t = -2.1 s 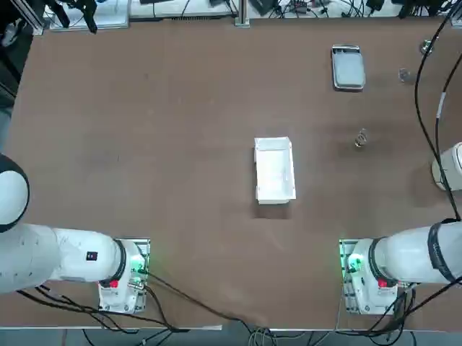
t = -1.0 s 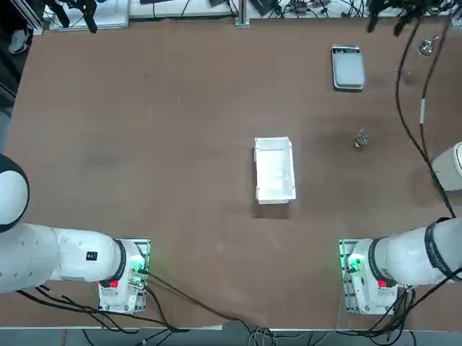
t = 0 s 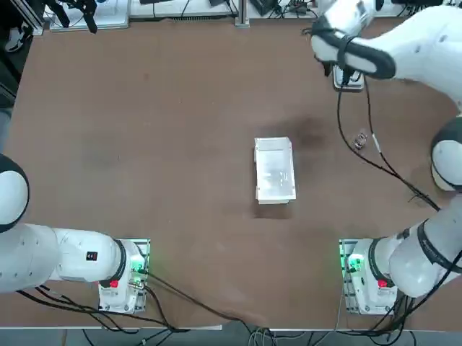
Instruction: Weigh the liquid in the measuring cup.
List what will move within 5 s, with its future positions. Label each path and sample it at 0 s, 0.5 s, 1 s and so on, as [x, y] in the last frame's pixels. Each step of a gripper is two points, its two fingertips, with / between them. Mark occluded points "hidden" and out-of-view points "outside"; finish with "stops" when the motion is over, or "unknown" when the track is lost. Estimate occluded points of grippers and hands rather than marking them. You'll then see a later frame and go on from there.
right gripper: [326, 76]/[345, 84] [325, 89]/[337, 103] [334, 99]/[337, 115] [344, 109]/[344, 127] [352, 115]/[351, 136] [358, 120]/[359, 141] [362, 123]/[363, 143] [364, 127]/[365, 145] [364, 131]/[366, 147] stops

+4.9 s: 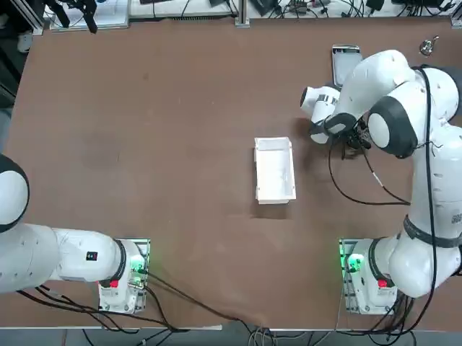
small clear glass measuring cup: [361, 138] [360, 136] hidden hidden hidden hidden hidden hidden hidden [350, 58] [350, 58]
right gripper: [365, 134]/[367, 146] [362, 118]/[365, 130] [359, 90]/[360, 102] [357, 61]/[362, 69] [350, 57]/[358, 63] [346, 56]/[357, 65] [339, 49]/[356, 61] [343, 41]/[360, 49] [346, 32]/[365, 37] [357, 23]/[378, 20] [388, 17]/[418, 18]

